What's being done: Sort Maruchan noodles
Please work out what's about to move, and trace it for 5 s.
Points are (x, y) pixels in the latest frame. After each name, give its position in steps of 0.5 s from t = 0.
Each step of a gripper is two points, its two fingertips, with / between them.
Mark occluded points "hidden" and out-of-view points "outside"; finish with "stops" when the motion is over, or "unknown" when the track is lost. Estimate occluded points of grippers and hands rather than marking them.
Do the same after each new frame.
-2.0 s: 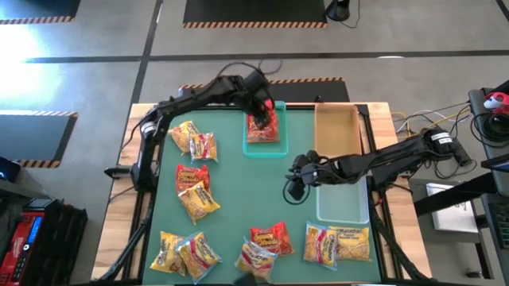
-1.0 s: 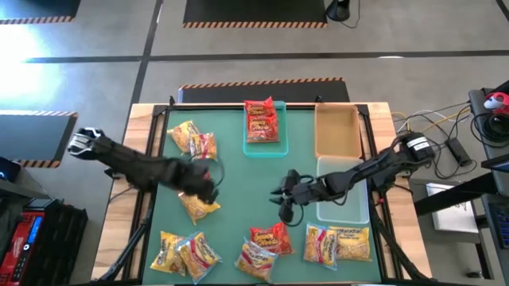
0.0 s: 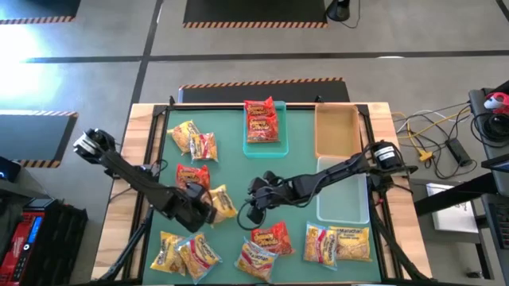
yellow Maruchan noodle packet: (216, 204) (239, 206) (238, 206) (220, 213) (223, 209) (226, 206) (227, 205) (230, 204) (232, 204) (234, 203) (236, 203)
robot's left gripper: (206, 206)/(211, 209) (224, 208)/(228, 210) (224, 210)/(227, 212) (216, 217)/(219, 218) (218, 212)/(221, 214) (219, 211)/(222, 212) (219, 210)/(222, 211) (220, 208)/(223, 209) stops
robot's right gripper: (246, 198)/(248, 193) (246, 198)/(248, 193) (257, 200)/(260, 195) (261, 195)/(264, 190) (241, 208)/(243, 204) (240, 207)/(243, 203) (235, 205)/(240, 198) (235, 200)/(241, 193) (235, 202)/(242, 196) stops

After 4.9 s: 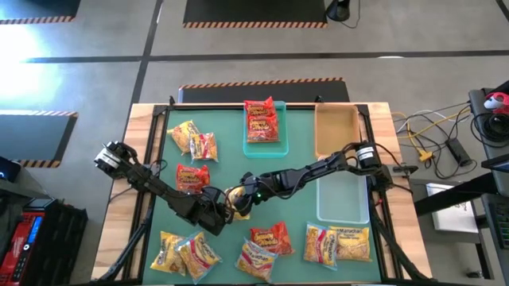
yellow Maruchan noodle packet: (236, 203) (237, 204) (238, 204) (238, 205) (239, 206) (248, 201) stops
robot's left gripper: (222, 206)/(225, 207) (222, 208)/(226, 209) (215, 209)/(220, 211) (209, 209)/(215, 211) (208, 208)/(214, 211) (205, 209)/(211, 211) (210, 207)/(216, 210) (229, 207)/(234, 210) (234, 206)/(239, 209) stops
robot's right gripper: (235, 204)/(240, 199) (236, 203)/(239, 200) (237, 203)/(239, 200) (237, 204)/(239, 201) (238, 204)/(239, 204) (250, 196)/(250, 196) (252, 194)/(252, 194) (249, 196)/(250, 195) (249, 195)/(249, 195) (249, 197)/(250, 197) (249, 197)/(252, 193)

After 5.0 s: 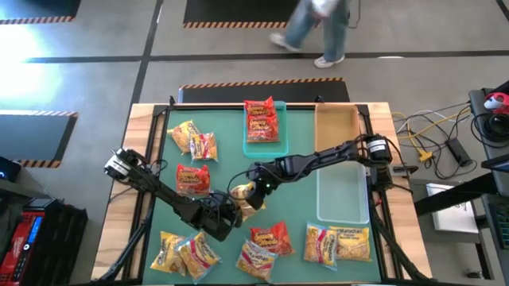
yellow Maruchan noodle packet: (246, 201) (249, 200) (252, 200) (254, 199) stops
robot's left gripper: (235, 205)/(239, 207) (236, 205)/(239, 206) (237, 203)/(240, 204) (238, 203)/(241, 205) (244, 202)/(247, 204) stops
robot's right gripper: (249, 197)/(252, 194) (251, 196)/(255, 190) (255, 196)/(259, 190) (257, 195)/(261, 189) (257, 195)/(262, 189) (257, 195)/(261, 189) (259, 192)/(264, 186) (267, 191)/(271, 185) (263, 193)/(267, 188) (256, 198)/(260, 193) (255, 197)/(258, 193)

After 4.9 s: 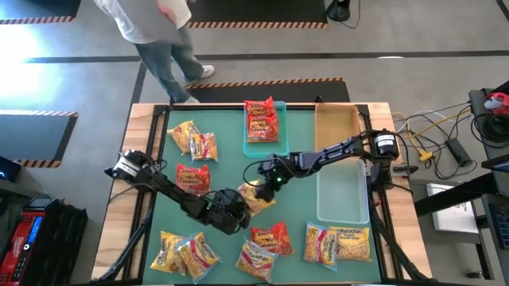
robot's right gripper: (255, 197)/(259, 193) (256, 195)/(256, 194) (256, 195)/(256, 195) (257, 192)/(257, 192) (261, 188)/(261, 188) (261, 192)/(261, 192) (261, 193)/(261, 193) (263, 196)/(265, 193) (265, 197)/(269, 191) (257, 198)/(262, 190) (254, 198)/(261, 190)

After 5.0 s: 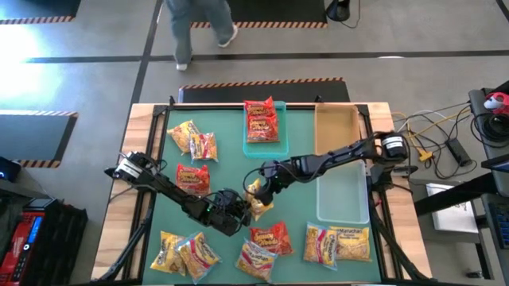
yellow Maruchan noodle packet: (257, 200) (257, 201) (259, 202) (267, 192) (282, 167) (311, 123) (332, 116) (332, 118) (333, 117) stops
robot's left gripper: (246, 201)/(249, 203) (247, 202)/(250, 203) (248, 204)/(252, 206) (247, 210)/(252, 212) (247, 205)/(253, 207) (250, 180)/(256, 182) (249, 155)/(255, 158) (248, 153)/(253, 156) (246, 150)/(252, 153) (247, 153)/(252, 155) (231, 165)/(237, 167)
robot's right gripper: (254, 198)/(261, 190) (253, 200)/(258, 195) (256, 199)/(258, 197) (264, 189)/(264, 189) (278, 163)/(278, 163) (314, 116)/(314, 116) (332, 110)/(332, 110) (331, 115)/(332, 114) (330, 103)/(332, 100) (334, 102)/(336, 99) (298, 111)/(300, 110)

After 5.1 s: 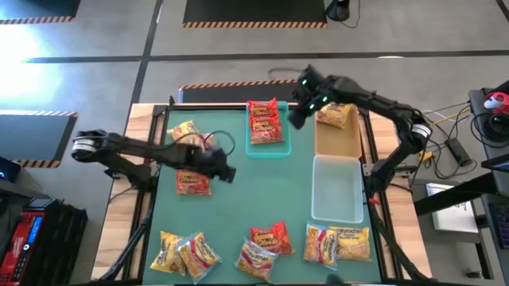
red Saucy Noods packet: (192, 180) (192, 180) (198, 182) (212, 188) (243, 204) (246, 205) (250, 203) (253, 201) (254, 201) (254, 201) (263, 196)
robot's left gripper: (224, 173)/(230, 175) (193, 192)/(201, 192) (193, 190)/(200, 190) (210, 199)/(214, 203) (232, 205)/(234, 209) (237, 208)/(239, 211) (240, 206)/(242, 209) (244, 201)/(246, 204) (244, 200)/(246, 203) (242, 200)/(244, 203) (234, 199)/(237, 201)
robot's right gripper: (290, 118)/(291, 116) (270, 142)/(271, 139) (266, 145)/(267, 143) (263, 148)/(264, 145) (260, 165)/(261, 163) (259, 188)/(265, 183) (257, 197)/(264, 193) (255, 197)/(262, 194) (253, 199)/(259, 195) (256, 198)/(258, 196) (264, 191)/(265, 190)

